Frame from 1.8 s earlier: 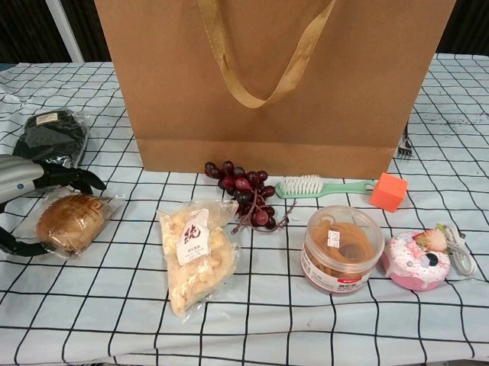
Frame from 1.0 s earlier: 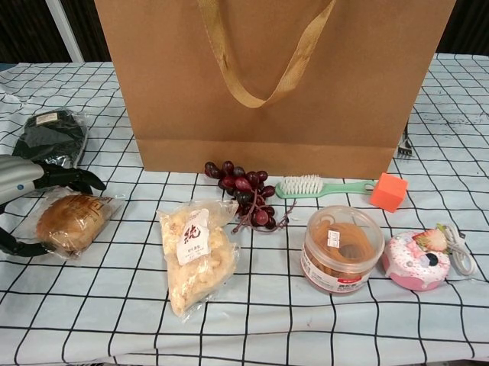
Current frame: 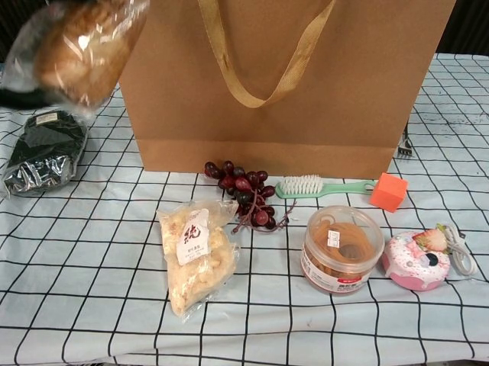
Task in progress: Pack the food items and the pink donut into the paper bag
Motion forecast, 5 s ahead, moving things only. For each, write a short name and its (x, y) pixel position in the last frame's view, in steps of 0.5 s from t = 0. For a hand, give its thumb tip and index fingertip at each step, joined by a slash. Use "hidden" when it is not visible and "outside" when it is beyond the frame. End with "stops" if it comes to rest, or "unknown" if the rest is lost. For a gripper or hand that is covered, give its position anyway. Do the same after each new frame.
left robot hand: (60, 96)/(126, 0) outside outside outside outside (0, 168)/(57, 93) (59, 225)/(136, 153) (127, 283)/(221, 216) (163, 281)/(245, 236) (176, 271)/(242, 242) (181, 264)/(238, 237)

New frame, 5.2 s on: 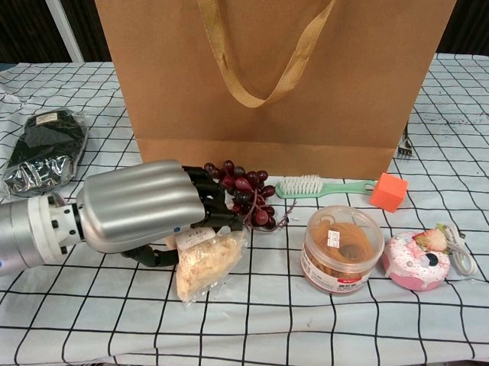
clear packet of yellow snacks: (205, 243) (202, 101) hidden hidden hidden hidden hidden hidden hidden hidden hidden
left robot hand: (182, 256)/(238, 230) (162, 117)/(237, 50) outside outside outside outside outside (109, 234)/(184, 166) (155, 231)/(228, 175) (208, 227)/(275, 180) (229, 222)/(290, 179)

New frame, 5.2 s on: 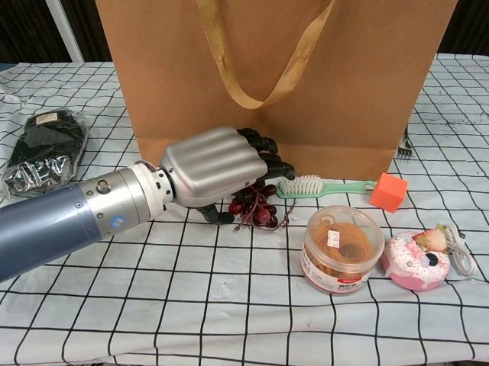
bunch of red grapes: (248, 193) (248, 195) (248, 193) (246, 181) (243, 145) (220, 27) hidden hidden hidden hidden hidden
left robot hand: (233, 219)/(293, 178) (231, 215)/(282, 183) (232, 210)/(270, 186) (232, 202)/(264, 177) (230, 170)/(264, 135) (208, 41)/(242, 25) outside outside outside outside outside

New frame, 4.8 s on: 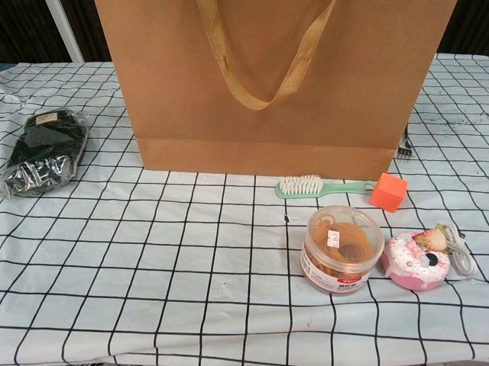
clear jar of biscuits: (342, 249) (342, 249) (342, 249) (342, 249) (342, 249) (342, 249) (340, 249) (362, 199) (422, 89) (478, 2) hidden
right robot hand: outside outside outside (448, 251)/(374, 153) (387, 281)/(310, 187) (364, 281)/(293, 193) (350, 281)/(293, 209) (371, 231)/(321, 168) (394, 181)/(343, 111) outside outside

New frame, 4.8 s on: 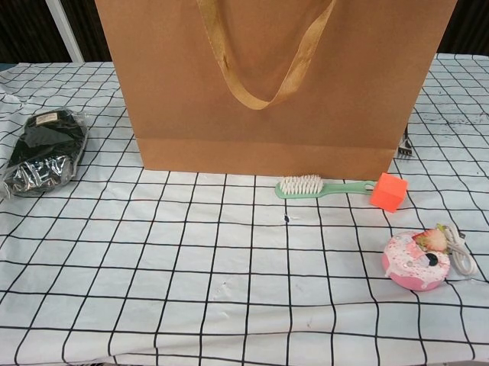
pink donut: (416, 259) (416, 259) (416, 259) (416, 259) (416, 259) (416, 259) (416, 259) (416, 259) (416, 259) (415, 258) (418, 229)
right robot hand: outside outside outside outside outside outside (472, 278)/(402, 187) (434, 286)/(374, 203) (423, 288)/(370, 214) (416, 287)/(370, 227) (416, 258)/(377, 206)

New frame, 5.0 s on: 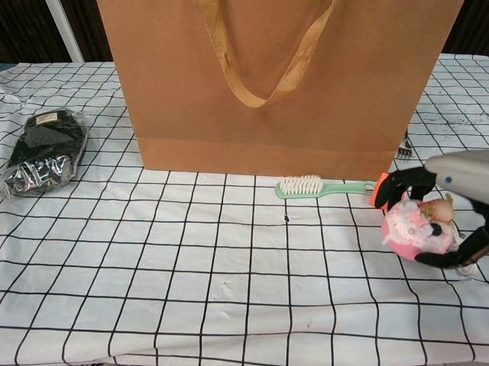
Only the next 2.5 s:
robot's right hand: (407, 230) outside outside outside outside outside

